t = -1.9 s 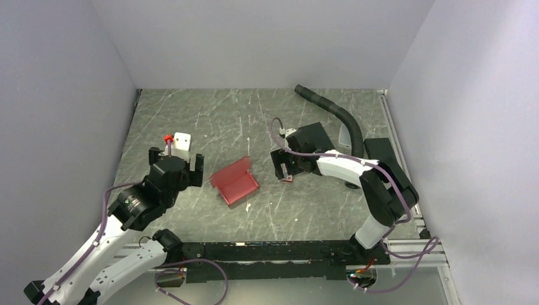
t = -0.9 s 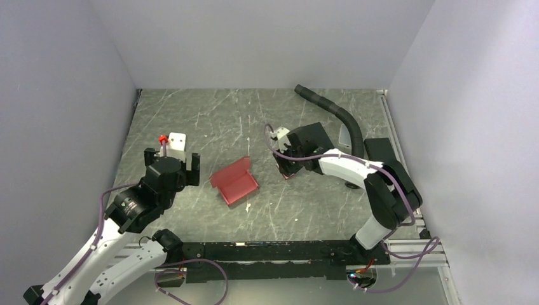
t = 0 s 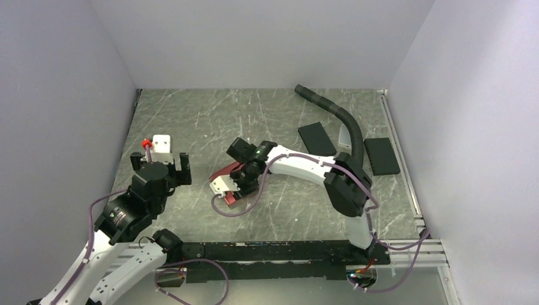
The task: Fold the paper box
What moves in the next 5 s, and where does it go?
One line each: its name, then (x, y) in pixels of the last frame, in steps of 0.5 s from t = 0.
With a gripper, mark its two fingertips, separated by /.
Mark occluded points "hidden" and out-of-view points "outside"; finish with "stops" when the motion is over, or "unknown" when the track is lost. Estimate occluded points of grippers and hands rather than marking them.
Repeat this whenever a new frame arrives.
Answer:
red paper box: (235, 181) (235, 181) (235, 181) (235, 181) (235, 181) (234, 181) (236, 180) (246, 171) stops
small red and white packet: hidden hidden hidden (242, 190) (241, 190) (241, 190) (242, 189) (250, 181) stops
robot's left gripper: (155, 162)/(185, 162) (155, 162)/(184, 162) (161, 165)/(187, 163) (186, 193)/(193, 190) (201, 190)/(203, 188) (205, 186)/(207, 185) (211, 183)/(212, 183) (202, 180)/(218, 178) (212, 172)/(227, 173) (223, 166)/(226, 167) (227, 168)/(228, 168)
robot's right gripper: (243, 196)/(237, 188) (245, 197)/(235, 183) (246, 198)/(235, 174) (259, 172)/(263, 157) (249, 167)/(252, 156) (246, 165)/(247, 162) (250, 164)/(250, 163) (263, 157)/(263, 157) stops

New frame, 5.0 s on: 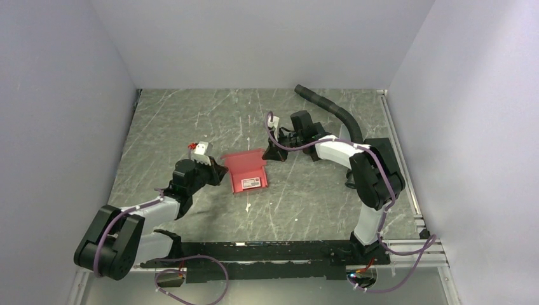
red paper box: (247, 171) (248, 170) (248, 169) (249, 169) (249, 169) (249, 169) (249, 169) (242, 174) (235, 178) stops
small red and white packet: (251, 183) (252, 182) (252, 181) (252, 181) (253, 180) (253, 180) (253, 180) (246, 183) (238, 187) stops
robot's left gripper: (227, 168)/(228, 168) (230, 167)/(230, 167) (231, 167)/(231, 167) (231, 167)/(232, 167) (233, 167)/(233, 167) (234, 167)/(235, 167) (235, 167)/(235, 167) (236, 169)/(237, 169) (239, 166)/(240, 166) (217, 163)/(225, 164) (203, 176)/(213, 174)
robot's right gripper: (262, 158)/(262, 158) (263, 158)/(263, 158) (262, 157)/(262, 157) (262, 158)/(263, 158) (261, 157)/(261, 157) (261, 157)/(262, 157) (261, 157)/(261, 157) (255, 160)/(257, 159) (249, 165)/(253, 163) (253, 166)/(258, 158) (254, 164)/(255, 146)

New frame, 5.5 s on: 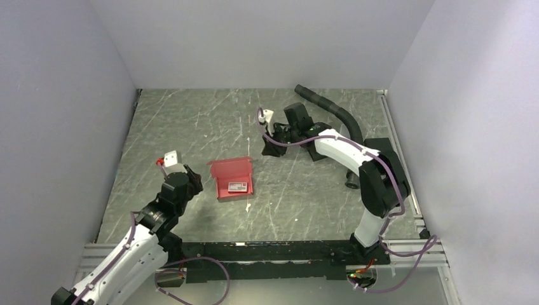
red paper box: (233, 179) (233, 179) (233, 180) (233, 180) (233, 180) (237, 181) (248, 181) (257, 186) (264, 189) (267, 188) (268, 188)
small red and white packet: (237, 187) (237, 187) (237, 190) (237, 190) (237, 190) (240, 190) (251, 193) (261, 197) (268, 199) (271, 197) (272, 197)
robot's left gripper: (194, 177)/(198, 175) (208, 171)/(210, 170) (219, 172)/(221, 171) (207, 169)/(216, 168) (204, 174)/(214, 174) (208, 175)/(217, 175) (210, 174)/(216, 173) (226, 179)/(230, 180) (235, 175)/(239, 178) (244, 182)/(247, 186) (248, 181)/(252, 186)
robot's right gripper: (262, 154)/(263, 152) (257, 164)/(257, 164) (249, 169)/(250, 168) (260, 156)/(267, 141) (236, 171)/(236, 154) (239, 167)/(239, 165) (255, 166)/(255, 166) (260, 170)/(260, 170) (267, 173)/(267, 173) stops

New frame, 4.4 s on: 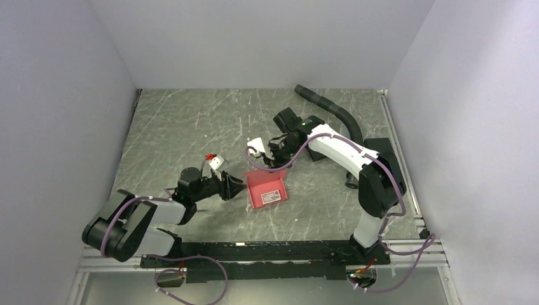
robot's left gripper: (243, 182)/(246, 186) (247, 181)/(251, 186) (252, 180)/(255, 185) (253, 179)/(256, 184) (255, 184)/(255, 184) (252, 180)/(254, 182) (254, 181)/(254, 181) (250, 177)/(250, 177) (249, 179)/(249, 179) (248, 181)/(248, 181) (249, 184)/(249, 184)
robot's right gripper: (270, 172)/(270, 172) (271, 173)/(271, 172) (271, 173)/(271, 173) (271, 174)/(271, 174) (270, 174)/(270, 174) (268, 175)/(268, 175) (269, 178)/(266, 168) (290, 153)/(290, 145) (273, 168)/(273, 165) (275, 174)/(273, 167) (271, 179)/(269, 173)

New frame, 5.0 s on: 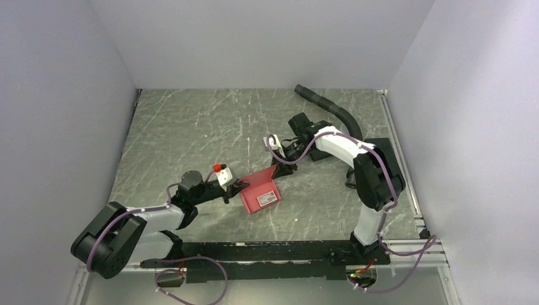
red paper box: (260, 190) (260, 192) (260, 193) (261, 193) (264, 193) stops
robot's left gripper: (249, 184)/(249, 184) (250, 186)/(250, 186) (250, 186)/(250, 186) (247, 178)/(250, 186) (237, 175)/(245, 187) (233, 162)/(243, 173) (240, 167)/(244, 179) (247, 174)/(248, 185) (250, 176)/(250, 187) (251, 179)/(251, 189) (253, 180)/(253, 192)

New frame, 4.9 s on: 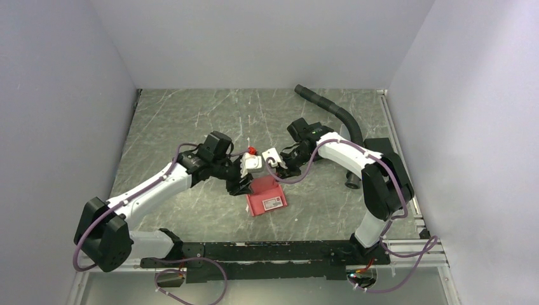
robot's left gripper: (253, 180)/(253, 192) (254, 178)/(255, 190) (235, 158)/(241, 177) (239, 171)/(241, 185) (244, 171)/(246, 184) (248, 173)/(249, 186) (251, 178)/(251, 183) (252, 181)/(252, 181) (243, 166)/(245, 182) (249, 177)/(249, 191) (253, 185)/(253, 187)

